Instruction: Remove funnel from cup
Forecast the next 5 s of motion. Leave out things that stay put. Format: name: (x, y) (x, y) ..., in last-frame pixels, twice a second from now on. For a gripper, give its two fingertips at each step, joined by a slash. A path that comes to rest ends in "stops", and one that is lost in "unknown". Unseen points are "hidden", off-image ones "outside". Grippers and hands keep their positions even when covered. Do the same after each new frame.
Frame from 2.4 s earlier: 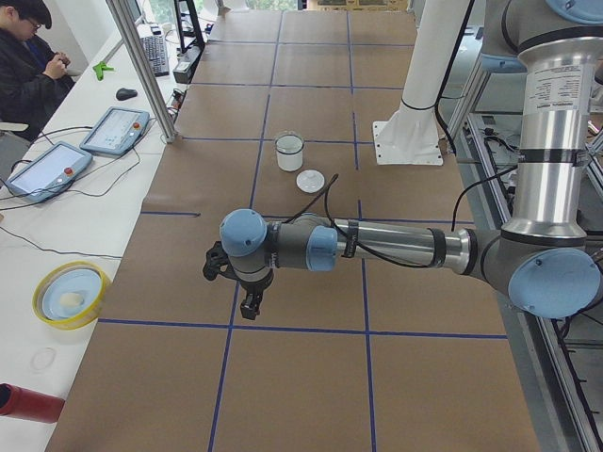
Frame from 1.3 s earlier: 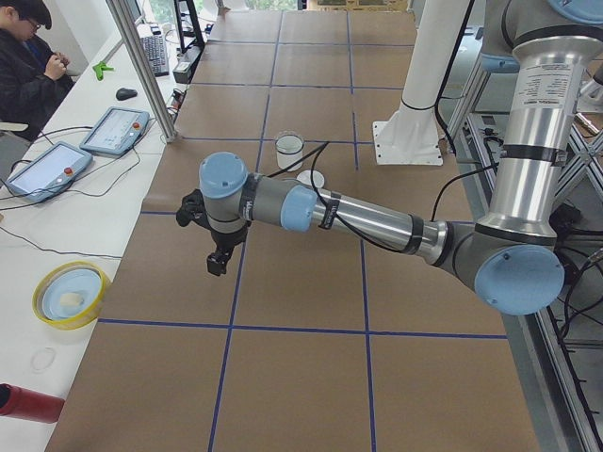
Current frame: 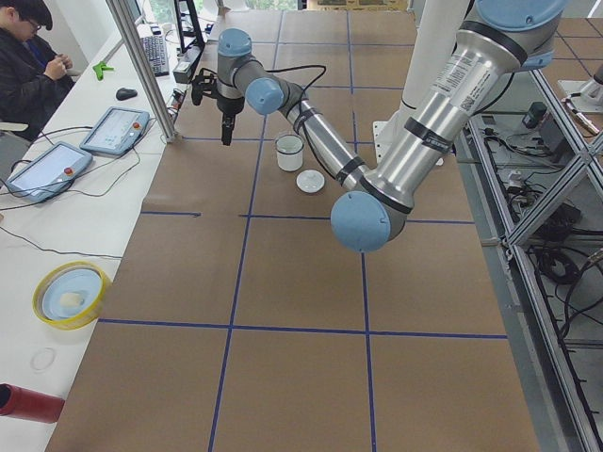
clear funnel: (289, 143) (289, 143) (289, 143) (289, 143) (289, 143) (289, 143) (288, 137) (283, 122) (279, 108) (246, 101) (218, 115)
robot's left gripper: (226, 146)/(229, 124) (259, 128)/(255, 112) (276, 135)/(270, 123) (280, 137)/(275, 127) (284, 138)/(281, 131) (285, 139)/(283, 136) (287, 135)/(286, 134) (289, 129)/(289, 128) (285, 105)/(285, 104) (239, 88)/(239, 88) (185, 106)/(184, 105)

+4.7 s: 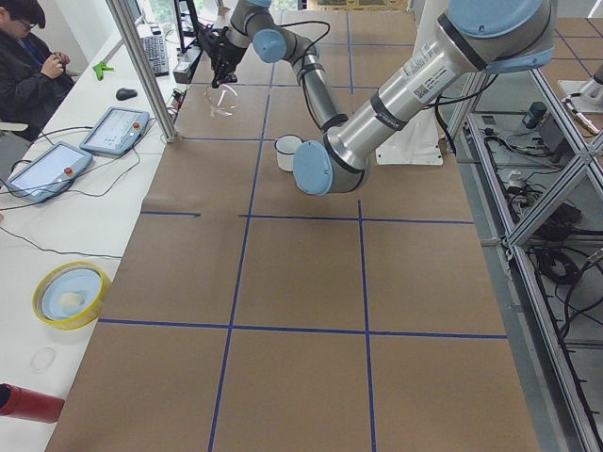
clear funnel: (222, 100) (213, 129) (204, 158) (199, 176) stops
robot's left gripper: (213, 90)/(212, 89) (172, 128)/(171, 127) (187, 157)/(186, 156) (193, 165)/(192, 164) (196, 169)/(192, 163) (208, 155)/(198, 133) (242, 142)/(238, 121) (282, 152)/(281, 134) (300, 166)/(300, 150) (299, 178)/(300, 162) (305, 181)/(306, 166)

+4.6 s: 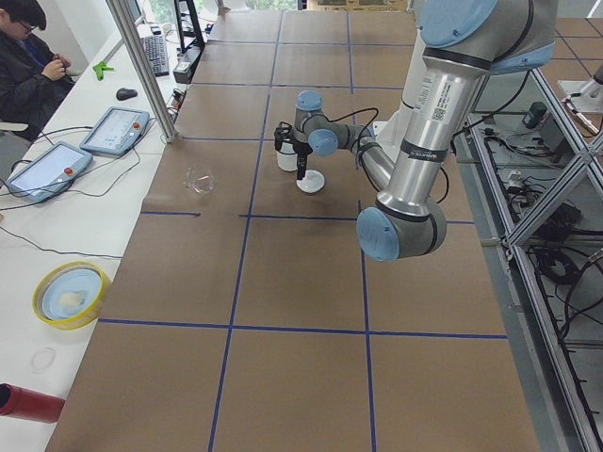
round white lid: (310, 181) (310, 181) (310, 181) (310, 181) (310, 178) (310, 171) (310, 165) (307, 158) (298, 150) (289, 142) (285, 139)
robot's left gripper: (300, 180)/(300, 164) (306, 182)/(307, 166) (311, 182)/(312, 167) (311, 182)/(311, 169) (311, 183)/(311, 171) (311, 181)/(311, 173) (312, 175)/(312, 169) (309, 150)/(308, 144) (297, 132)/(296, 126) (287, 135)/(286, 129) (286, 138)/(285, 132)

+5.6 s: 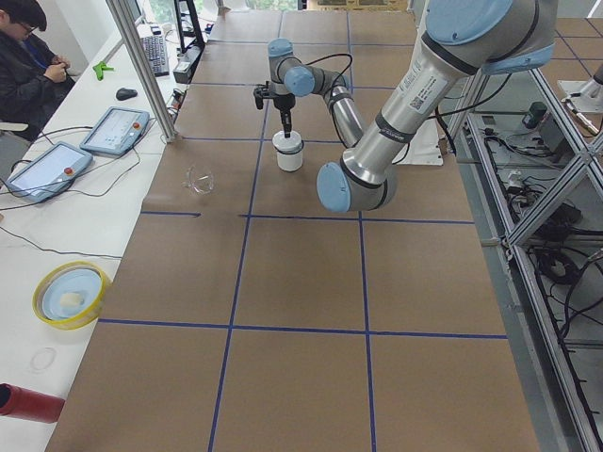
robot's left gripper: (288, 138)/(287, 133) (289, 139)/(288, 133) (292, 139)/(291, 134) (292, 140)/(291, 134) (292, 141)/(290, 129) (282, 134)/(281, 118) (242, 159)/(251, 141) (209, 249)/(228, 224) (248, 323)/(258, 289) (252, 329)/(262, 294) (254, 331)/(263, 296)

